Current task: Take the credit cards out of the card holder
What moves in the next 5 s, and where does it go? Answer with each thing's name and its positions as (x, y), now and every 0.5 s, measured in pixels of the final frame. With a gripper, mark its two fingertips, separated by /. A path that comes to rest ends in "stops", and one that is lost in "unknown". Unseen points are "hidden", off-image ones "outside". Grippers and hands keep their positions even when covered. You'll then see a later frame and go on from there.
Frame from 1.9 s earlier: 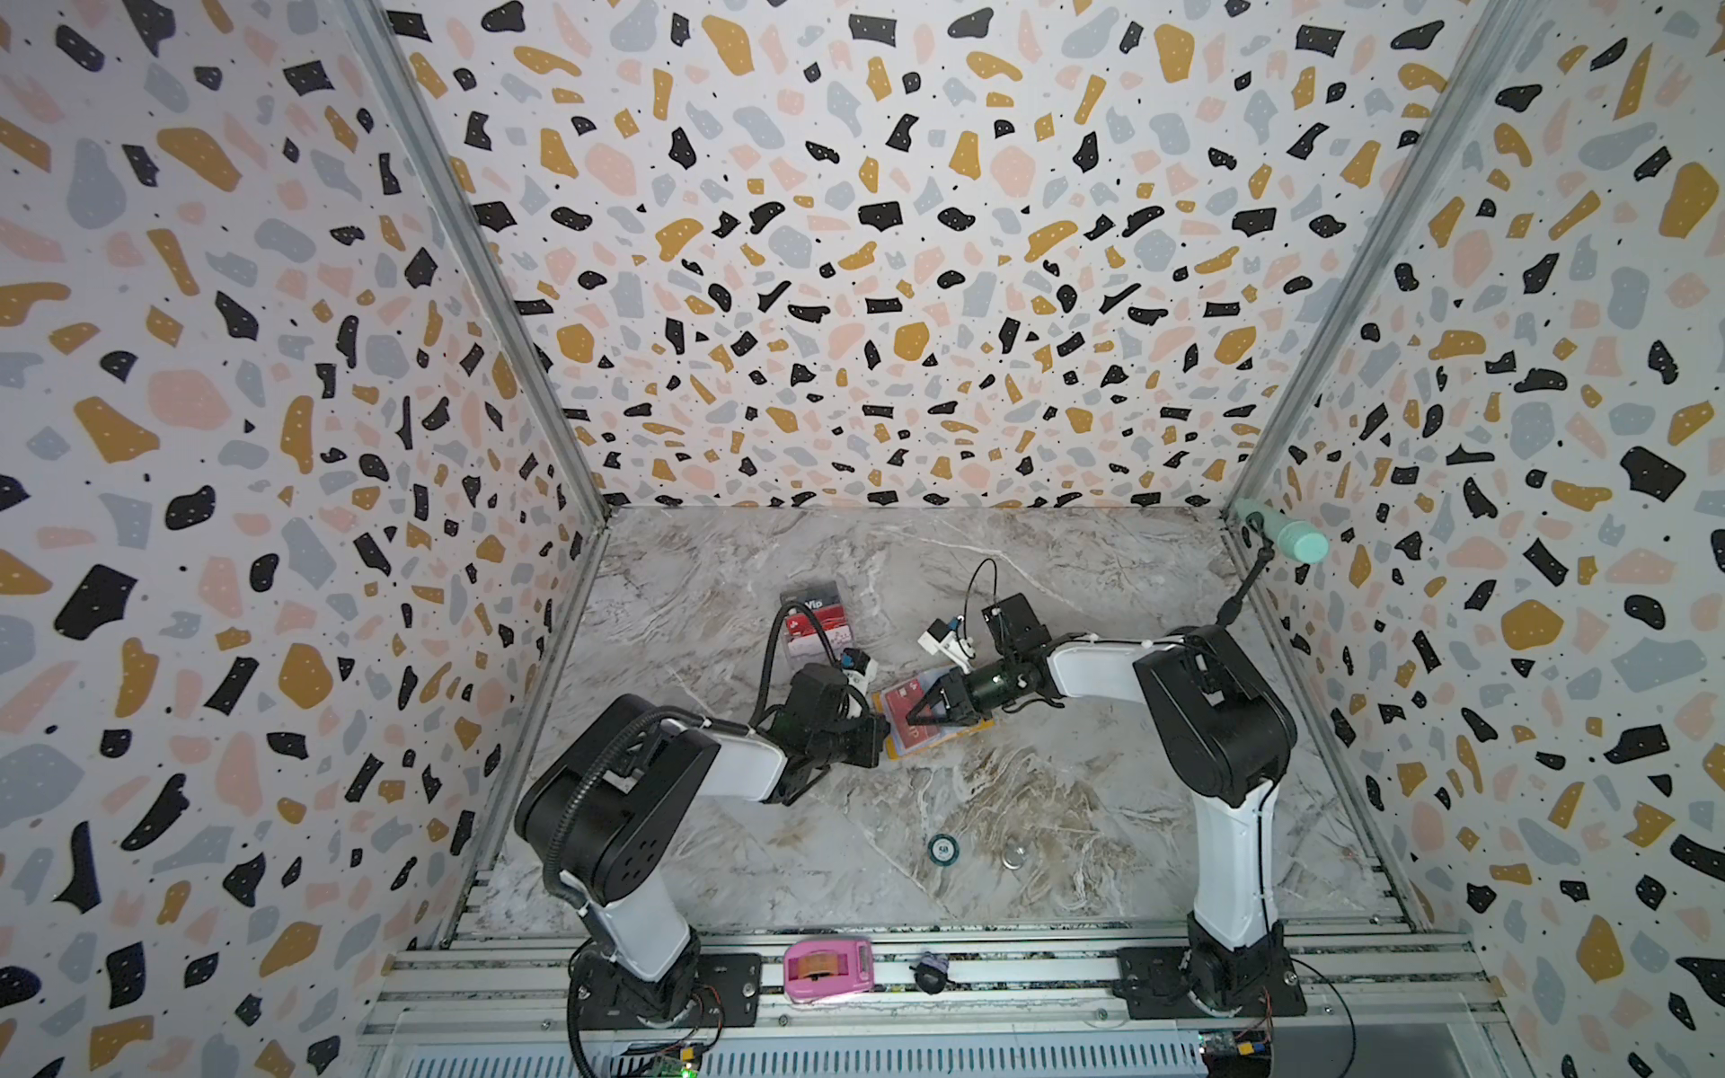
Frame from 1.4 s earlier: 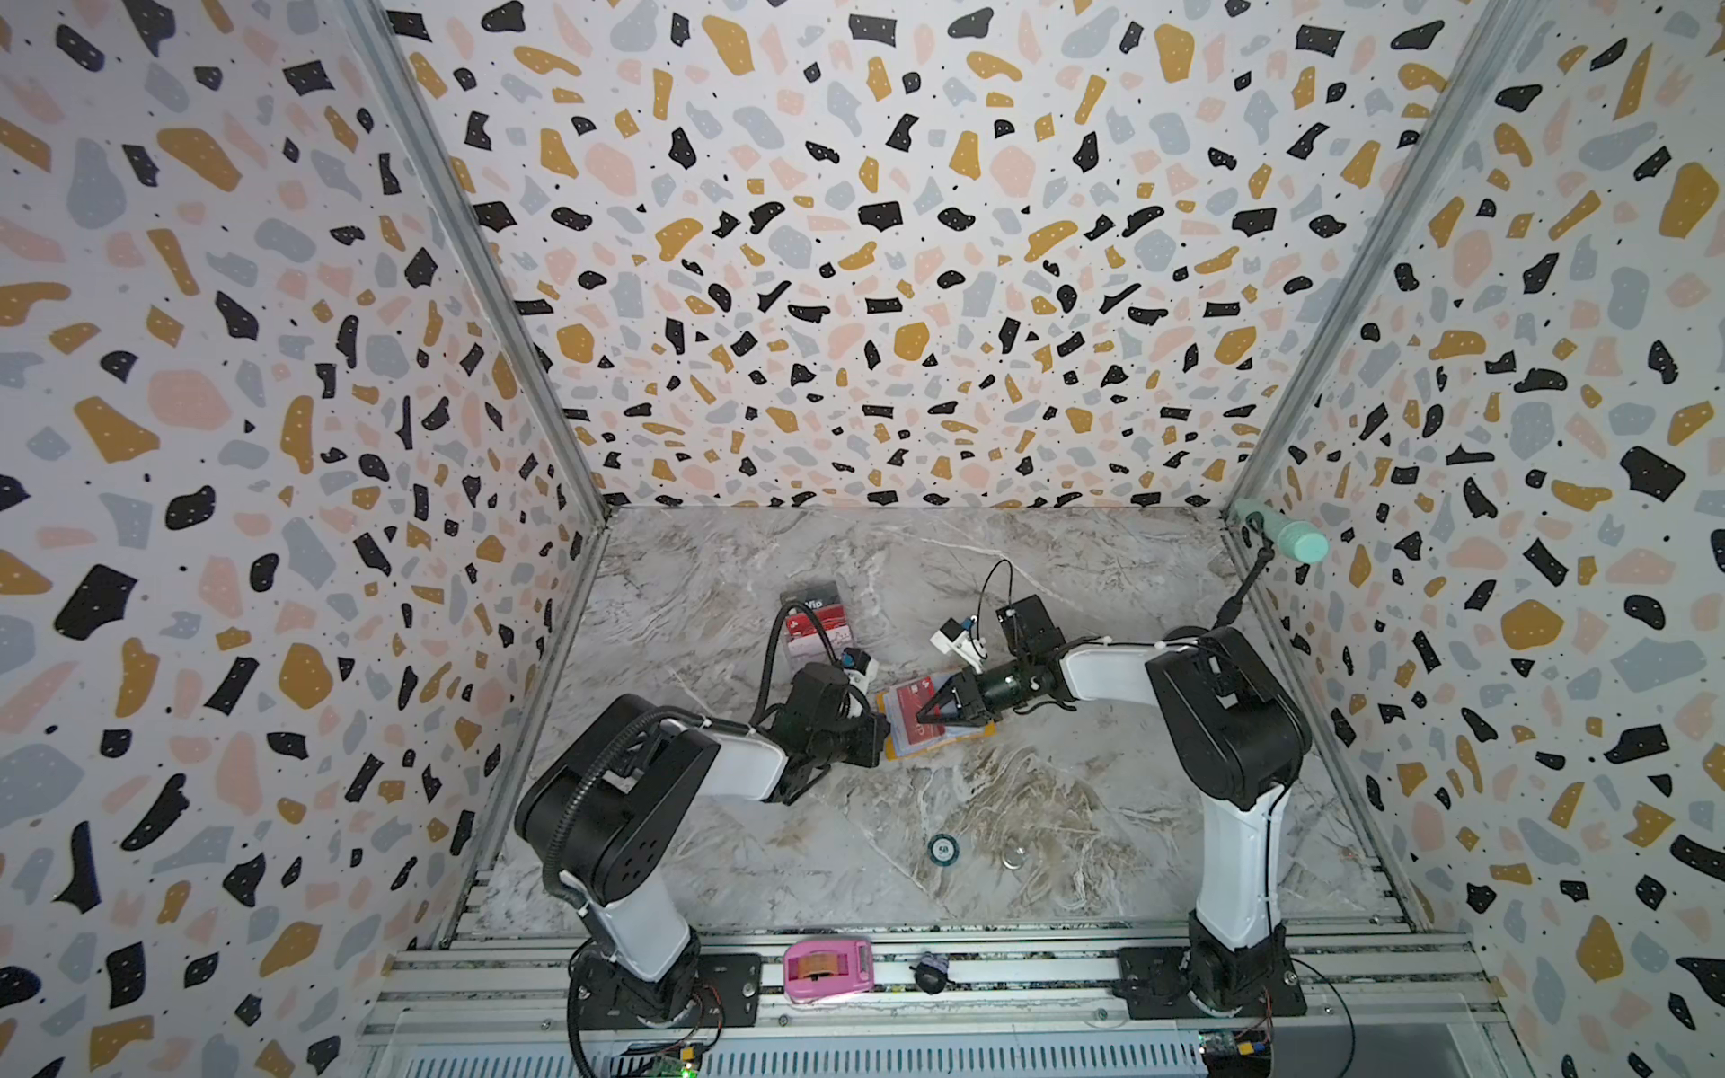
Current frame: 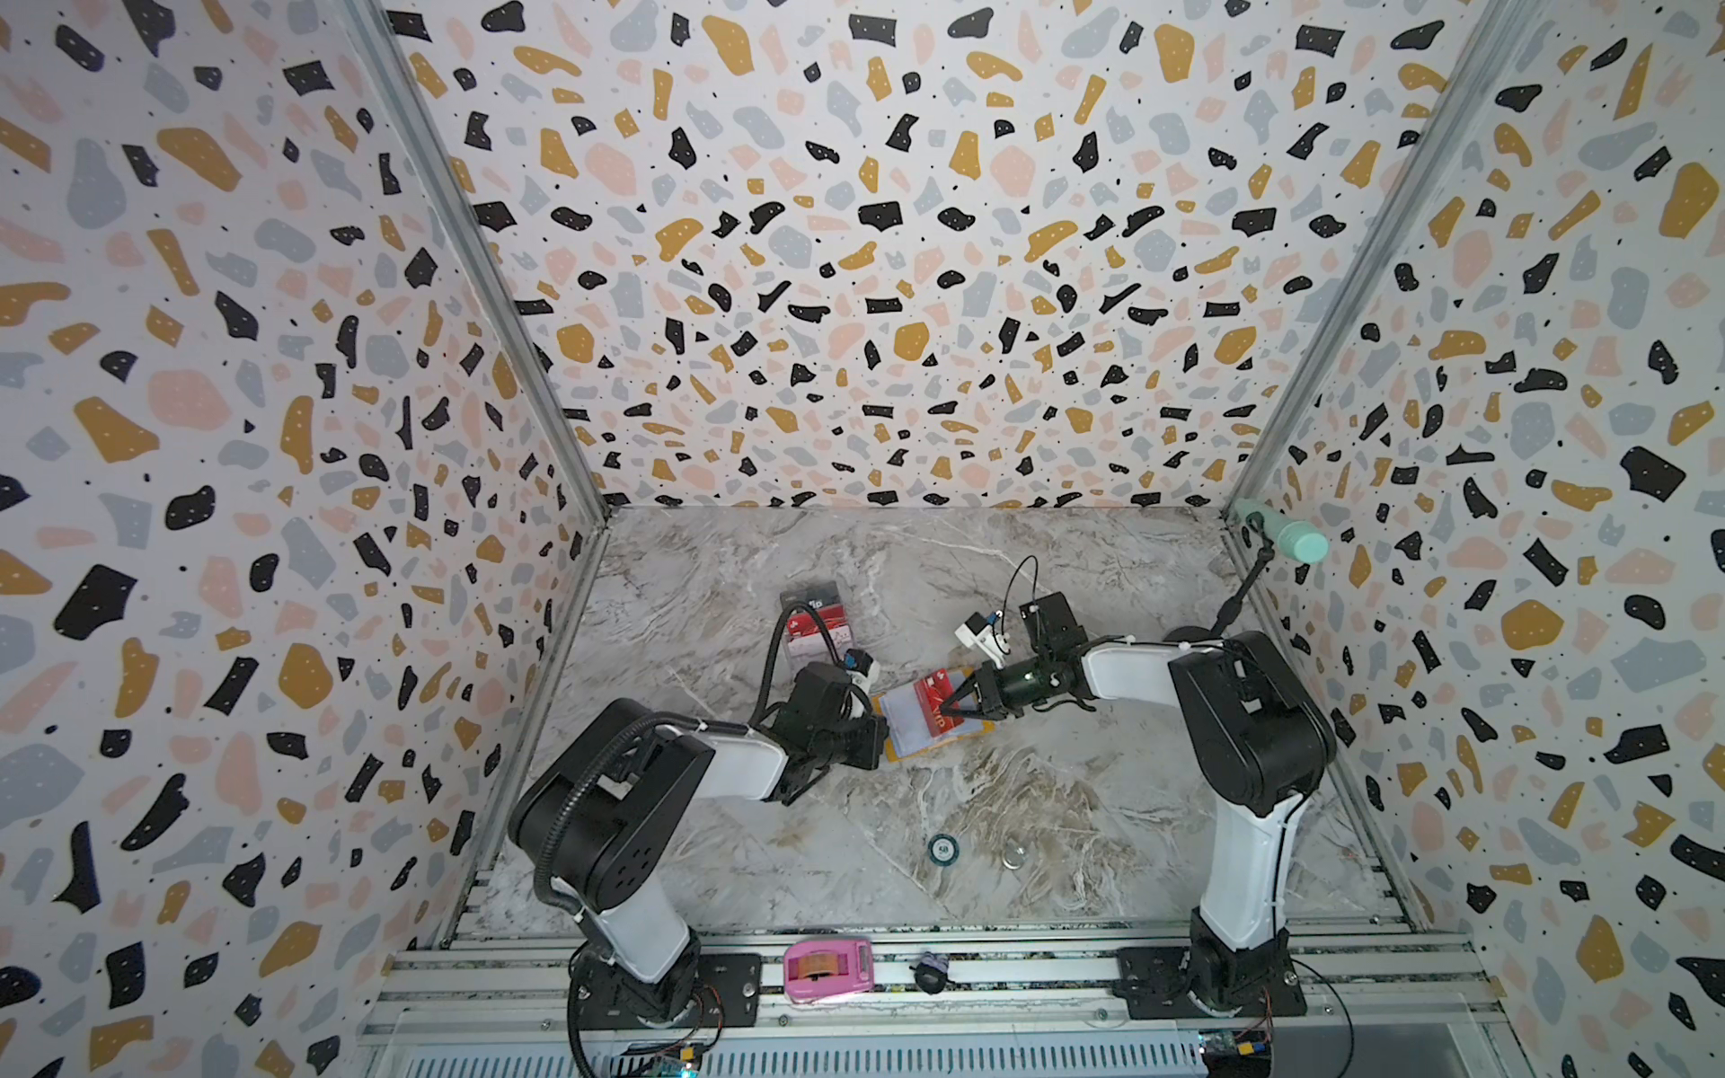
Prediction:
red credit card: (938, 701) (946, 698) (949, 681) (948, 673) (934, 701) (927, 741) (922, 760) (919, 765) (916, 733) (908, 698) (903, 687)
robot's left gripper: (887, 731)/(887, 731) (882, 735)/(882, 735) (854, 748)/(868, 750) (843, 712)/(883, 724) (885, 713)/(911, 738) (896, 729)/(913, 750) (906, 749)/(912, 758) (906, 750)/(906, 750) (895, 716)/(895, 716) (880, 691)/(880, 691) (873, 685)/(873, 685)
robot's right gripper: (943, 708)/(944, 708) (951, 706)/(951, 706) (958, 686)/(959, 686) (958, 681)/(958, 681) (939, 724)/(939, 724) (934, 760)/(934, 760) (927, 772)/(927, 772) (925, 772)/(925, 769) (949, 758)/(949, 724) (939, 713)/(938, 692) (924, 707)/(922, 698)

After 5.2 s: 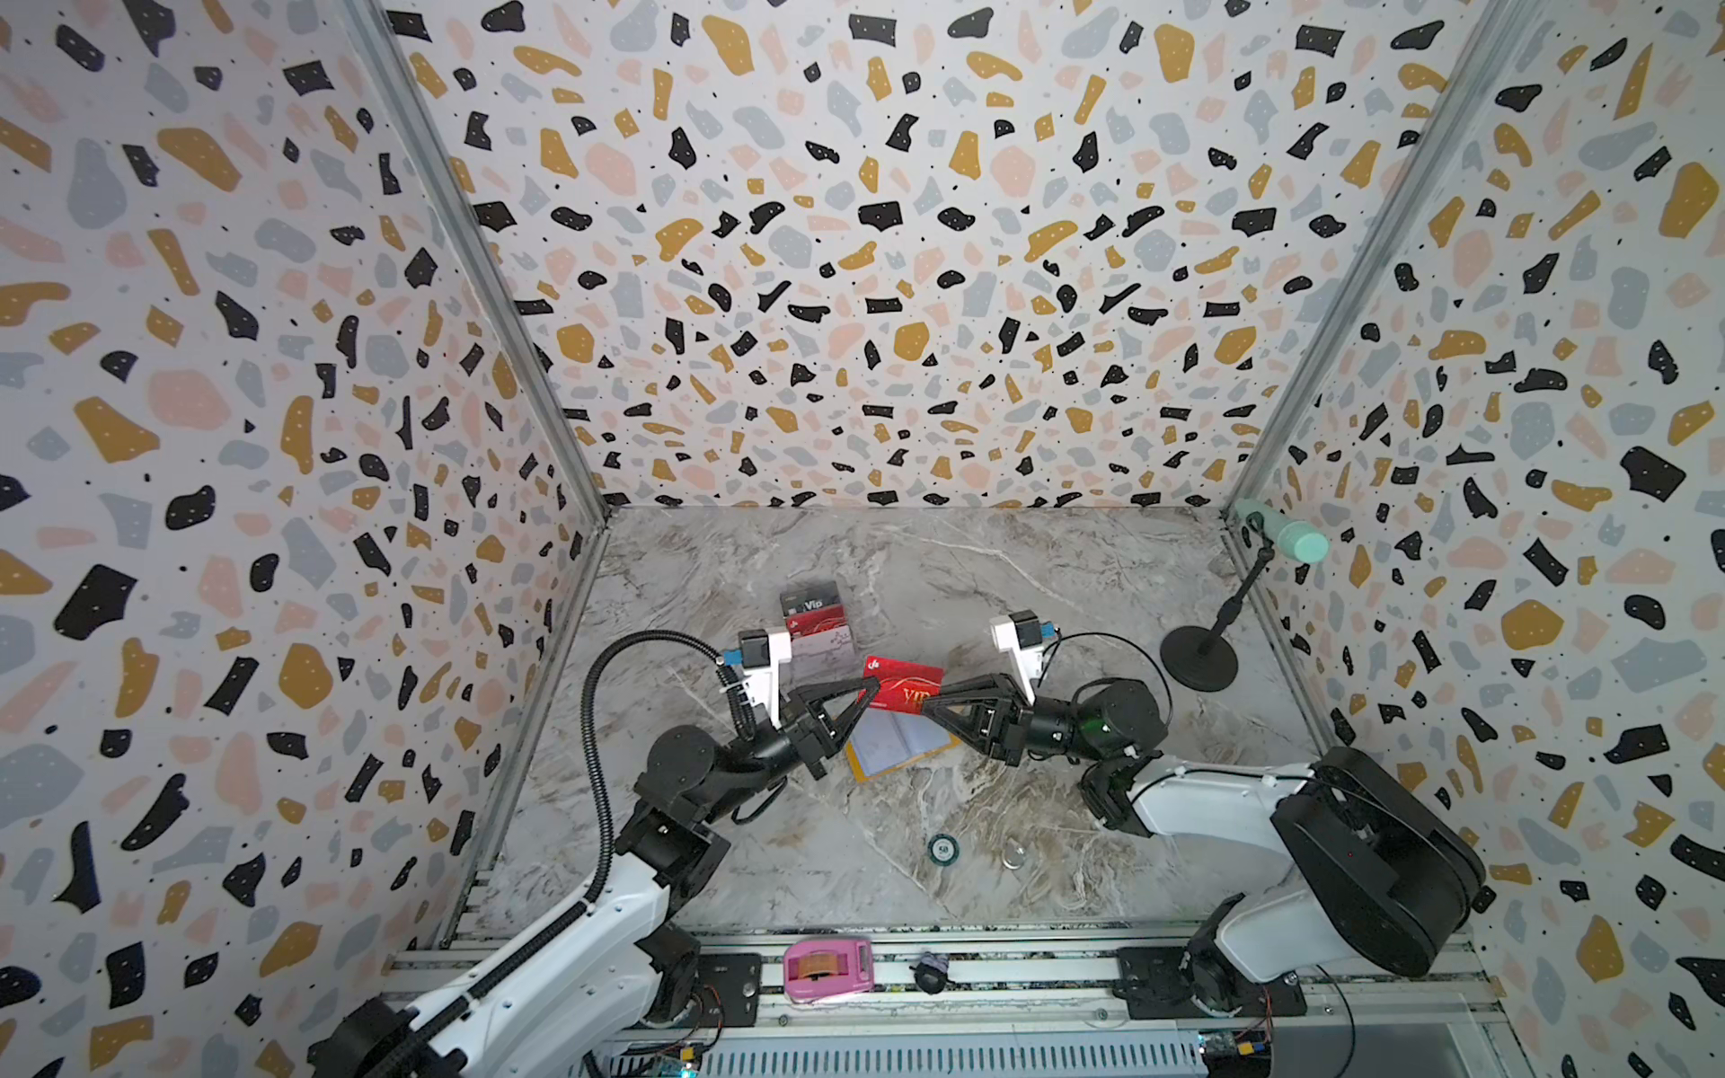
red credit card: (903, 685) (905, 682) (918, 667) (918, 707) (900, 760) (897, 764) (892, 765) (892, 763) (865, 703) (799, 632) (801, 613)
robot's left gripper: (874, 683)/(874, 683) (873, 682)/(878, 687) (857, 678)/(884, 696) (876, 692)/(900, 719) (888, 741)/(898, 759) (889, 751)/(895, 763) (891, 756)/(894, 762) (893, 752)/(893, 752) (857, 690)/(857, 690) (804, 629)/(804, 629) (810, 619)/(810, 619)
robot's right gripper: (923, 705)/(922, 699) (923, 698)/(923, 698) (953, 672)/(953, 671) (947, 721)/(947, 721) (923, 756)/(923, 756) (920, 758)/(920, 758) (917, 754)/(917, 754) (918, 756)/(917, 737) (953, 726)/(969, 677) (974, 699)/(1000, 657) (980, 688)/(1007, 651)

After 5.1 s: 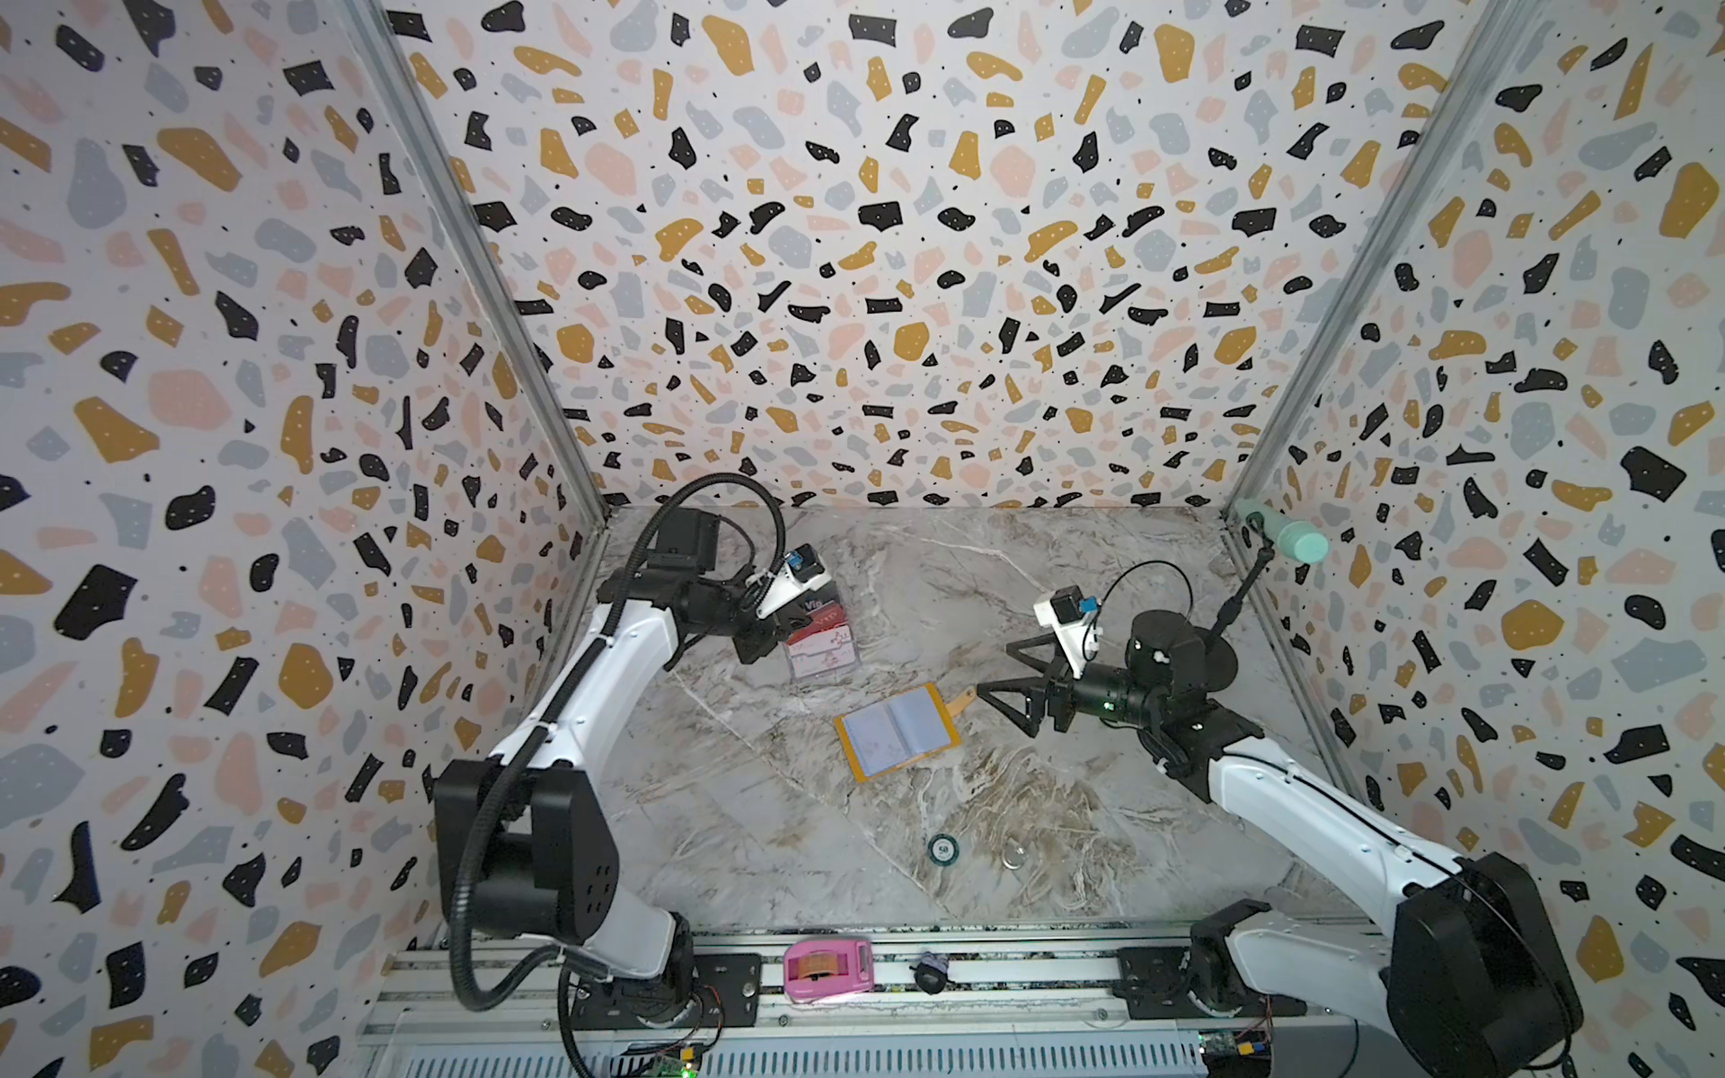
robot's left gripper: (810, 618)/(810, 618) (809, 617)/(809, 617) (806, 600)/(806, 600) (806, 604)/(806, 604) (809, 604)/(809, 604) (814, 611)/(814, 611) (817, 615)/(817, 616) (822, 611)/(825, 617) (822, 607)/(827, 615) (807, 563)/(816, 574) (782, 546)/(796, 552)

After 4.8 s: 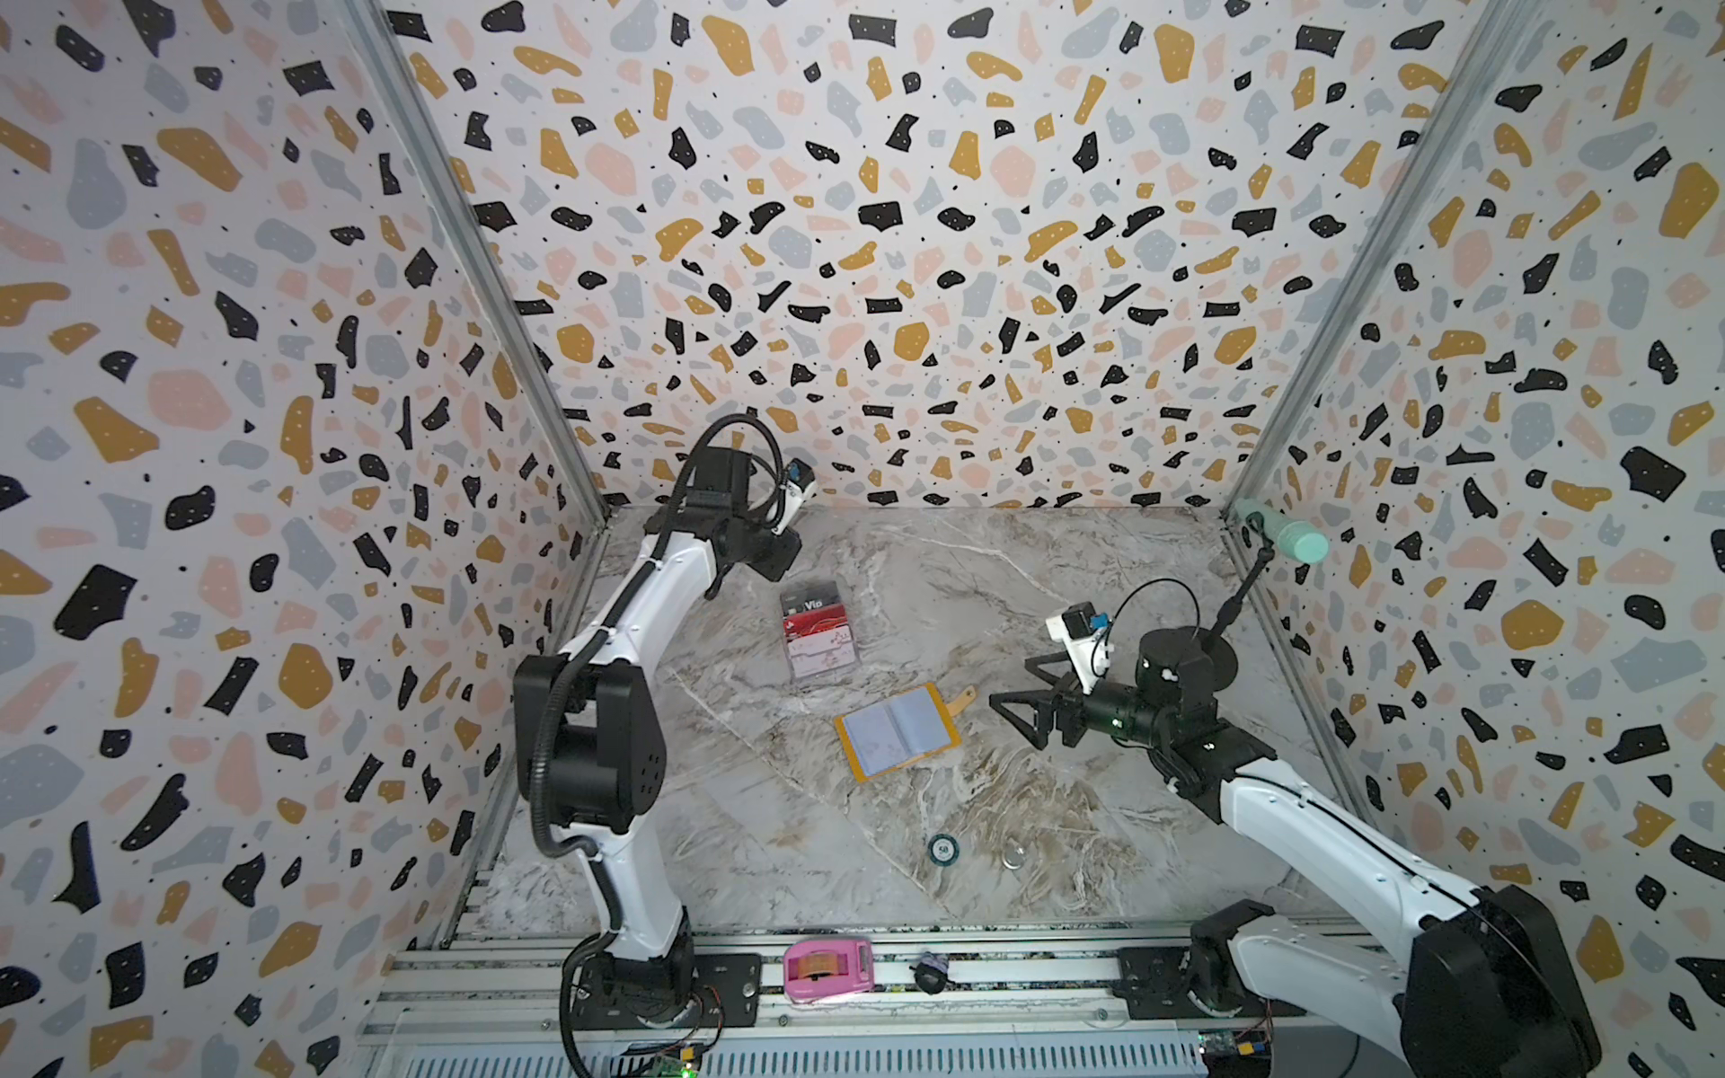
robot's left gripper: (787, 538)/(800, 545) (801, 604)/(804, 604) (826, 678)/(826, 678) (860, 736)/(860, 736) (860, 747)/(860, 747) stops
robot's right gripper: (993, 699)/(1026, 668) (985, 696)/(1024, 671) (953, 711)/(996, 684) (916, 729)/(956, 700) (889, 739)/(925, 711) (870, 740)/(905, 711) (864, 749)/(899, 720) (865, 754)/(898, 725) (871, 747)/(896, 726) (878, 737)/(902, 719) (907, 722)/(927, 710)

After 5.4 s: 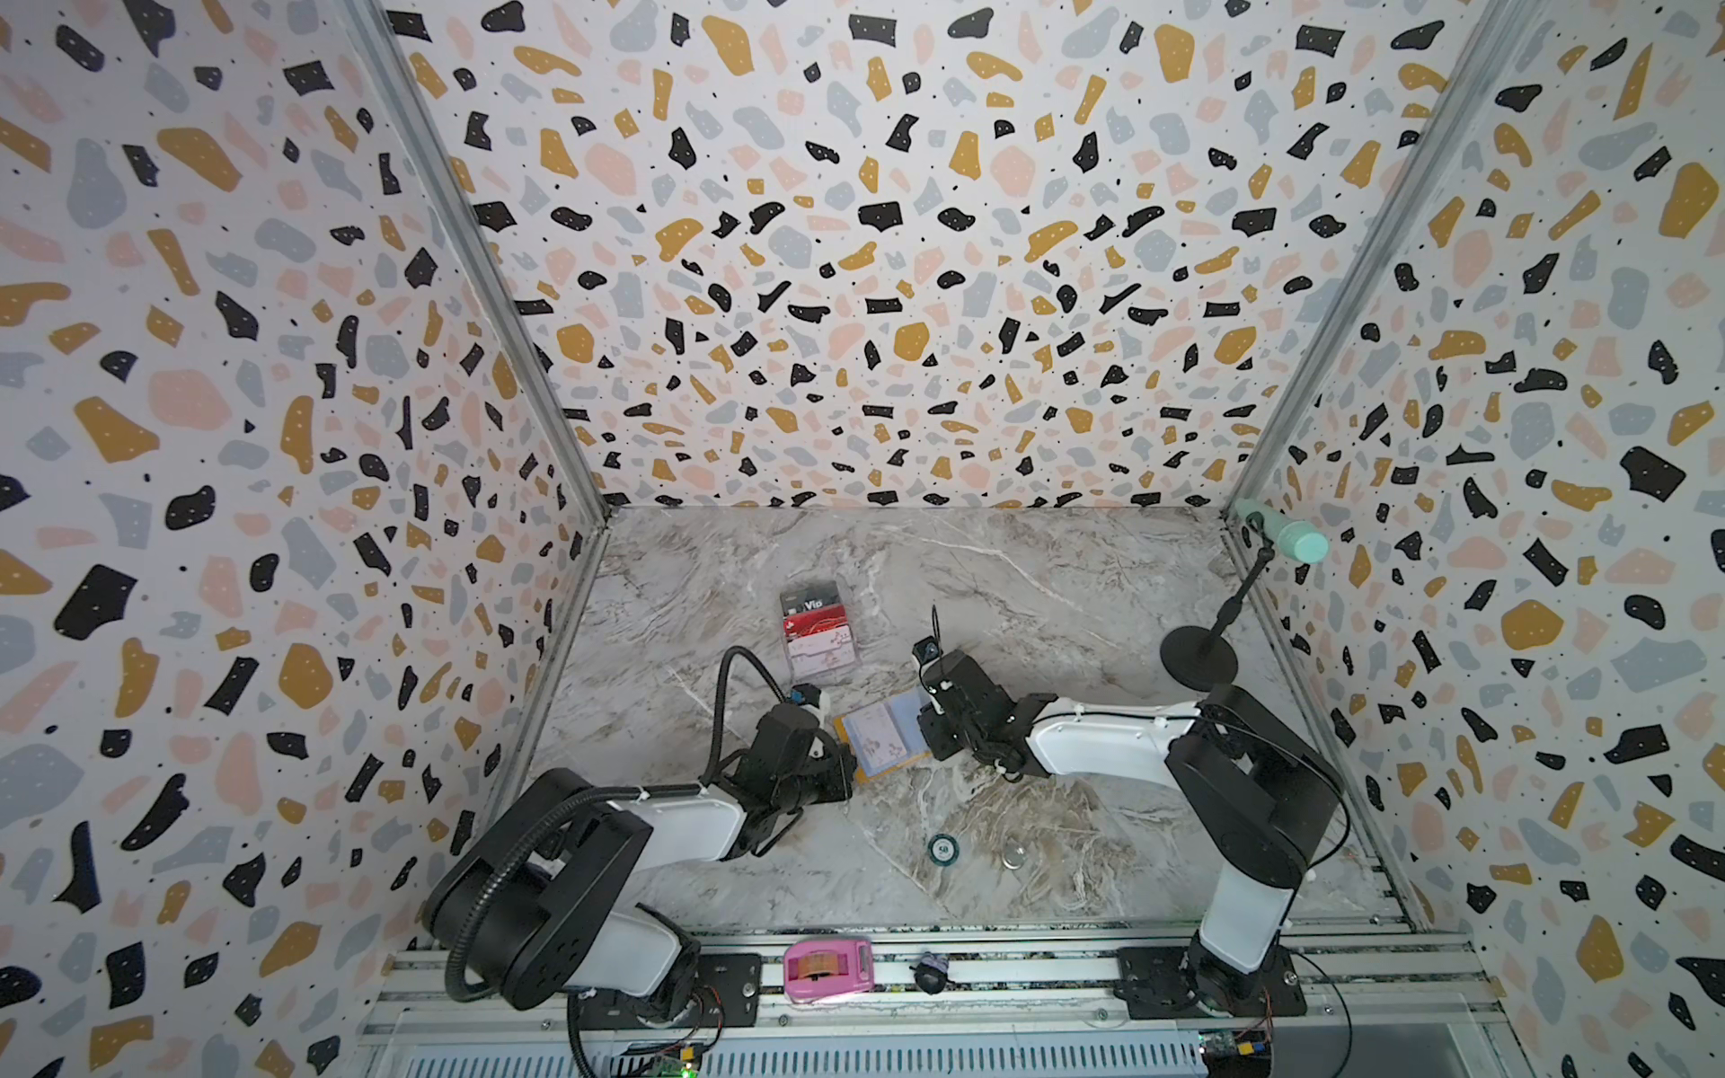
robot's right gripper: (928, 713)/(945, 704) (938, 704)/(957, 695) (893, 727)/(908, 718) (886, 742)/(899, 737) (884, 762)/(895, 758) (884, 772)/(901, 768) (885, 752)/(904, 751) stops

